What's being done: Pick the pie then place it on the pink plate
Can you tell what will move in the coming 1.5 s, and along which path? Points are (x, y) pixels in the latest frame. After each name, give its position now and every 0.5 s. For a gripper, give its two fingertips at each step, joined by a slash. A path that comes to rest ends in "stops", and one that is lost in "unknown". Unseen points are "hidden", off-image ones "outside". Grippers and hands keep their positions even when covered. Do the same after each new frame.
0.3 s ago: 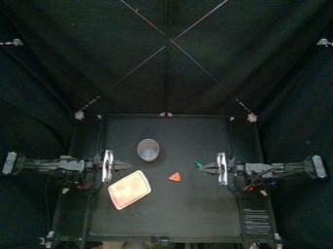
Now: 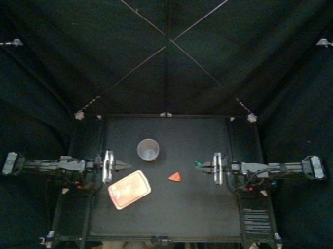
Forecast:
right gripper: (195, 168)/(195, 167) (191, 161)/(191, 160) (193, 165)/(193, 153) (177, 179)/(174, 165)

